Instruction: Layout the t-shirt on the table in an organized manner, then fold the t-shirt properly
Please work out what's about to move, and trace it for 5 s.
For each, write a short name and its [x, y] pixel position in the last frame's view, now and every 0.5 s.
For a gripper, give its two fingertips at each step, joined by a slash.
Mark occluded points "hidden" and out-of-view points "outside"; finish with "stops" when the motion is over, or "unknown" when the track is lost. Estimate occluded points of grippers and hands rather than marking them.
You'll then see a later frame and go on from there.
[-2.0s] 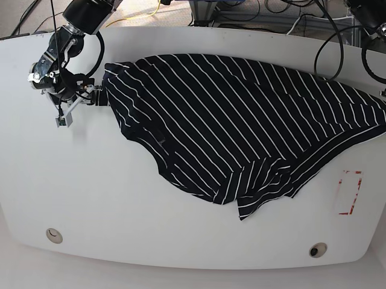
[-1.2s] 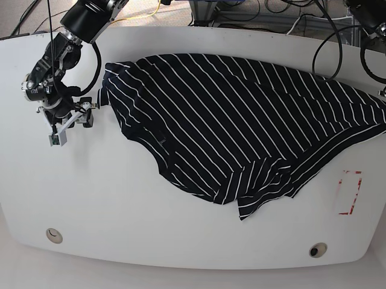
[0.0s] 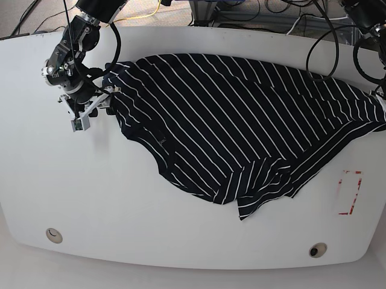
navy striped t-shirt: [236, 120] [236, 120] [236, 120] [236, 120] [236, 120] [236, 120] [235, 143] [233, 181] [228, 213] [217, 236] [219, 241]
robot's right gripper: [113, 115]/[97, 117] [108, 113]/[93, 113] [102, 112]/[87, 112] [107, 107]/[92, 107] [105, 107]/[95, 107] [101, 104]/[100, 104] [86, 126]/[85, 126] [67, 182]/[66, 182] [36, 223]/[35, 223] [9, 260]/[9, 260] outside

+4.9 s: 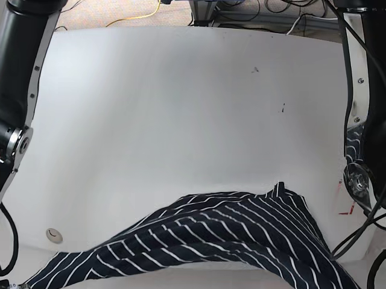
navy striped t-shirt: [220, 238] [216, 250] [186, 266] [202, 275] [225, 235] [215, 197] [211, 174] [212, 160] [222, 146] [221, 133] [224, 127]
robot's left gripper: outside outside outside outside outside [376, 269]/[375, 269] [376, 210]/[374, 210] [383, 166]/[382, 165] outside outside outside
robot's right gripper: outside outside outside outside [32, 269]/[31, 269] [43, 231]/[43, 231] [56, 179]/[55, 179] [65, 145]/[64, 145] [62, 117]/[61, 117] [62, 107]/[62, 107] [60, 105]/[60, 105]

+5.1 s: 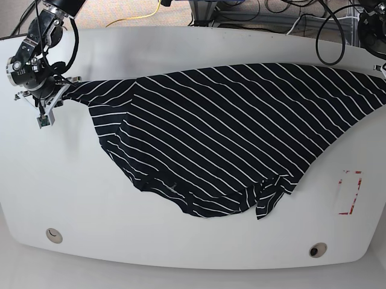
navy striped t-shirt: [224, 126] [221, 128] [221, 134] [222, 139] [225, 148] [228, 163] [235, 177] [242, 181] [248, 185] [251, 189] [238, 194]
robot's left gripper: outside outside [384, 171]/[383, 171] [381, 194]/[380, 194] [380, 211]/[379, 211] outside outside outside outside outside outside
robot's right gripper: [59, 105]/[59, 105] [60, 106]/[59, 106] [60, 107]/[60, 107] [64, 107]/[63, 108] [68, 107]/[67, 107] [68, 107]/[67, 107] [68, 107]/[68, 107] [67, 109]/[67, 110] [57, 129]/[57, 129] [37, 137]/[36, 137] [11, 139]/[10, 139]

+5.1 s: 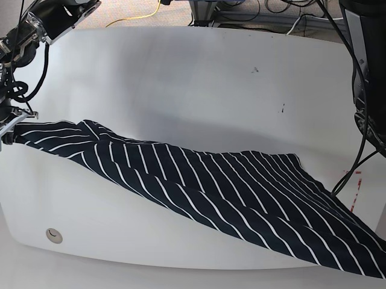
navy striped t-shirt: [235, 195] [217, 205] [217, 217] [202, 210] [189, 194] [191, 188] [200, 185] [212, 184] [217, 183] stops
robot's left gripper: outside outside outside outside [369, 265]/[368, 265] [357, 247]/[356, 247] [357, 226]/[357, 226] [376, 229]/[375, 229] [380, 226]/[358, 224] [373, 210]/[352, 207] [326, 155]/[306, 146]
robot's right gripper: [7, 143]/[7, 143] outside outside outside [5, 232]/[4, 232] [35, 227]/[35, 227] [57, 217]/[57, 217] [71, 221]/[71, 221] [82, 220]/[81, 220] [83, 216]/[83, 216] [84, 206]/[83, 206]

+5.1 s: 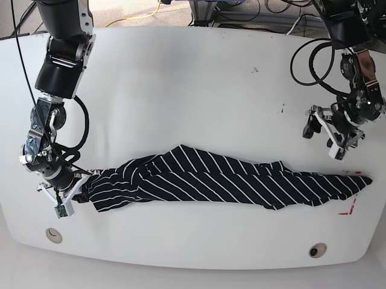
robot's left gripper: [325, 150]/[304, 141] [299, 154]/[279, 146] [294, 165]/[274, 160] [289, 173]/[271, 170] [275, 174]/[257, 168] [268, 171]/[262, 169] [265, 169]/[265, 169] [265, 169]/[265, 169] [276, 171]/[271, 170] [274, 171]/[268, 170] [276, 172]/[263, 170]

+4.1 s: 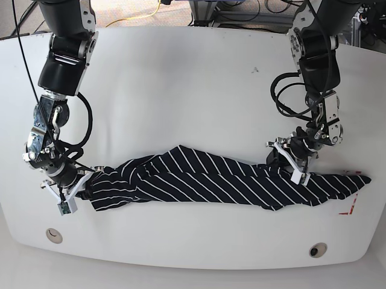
navy striped t-shirt: [216, 182] [216, 182] [216, 182] [216, 182] [216, 182] [217, 183] [217, 183] [213, 180] [219, 185] [219, 213] [215, 237]
robot's left gripper: [276, 171]/[270, 170] [273, 171]/[267, 170] [275, 172]/[264, 170] [274, 174]/[263, 172] [275, 175]/[263, 173] [276, 182]/[268, 180] [272, 180]/[272, 180] [284, 195]/[283, 195] [307, 226]/[306, 226] outside outside
robot's right gripper: [89, 199]/[89, 199] [89, 199]/[89, 199] [89, 199]/[89, 199] [89, 199]/[89, 199] [89, 199]/[89, 199] [89, 199]/[89, 199] [89, 199]/[89, 199] [88, 203]/[88, 203] [76, 225]/[75, 225] [26, 266]/[26, 266] outside

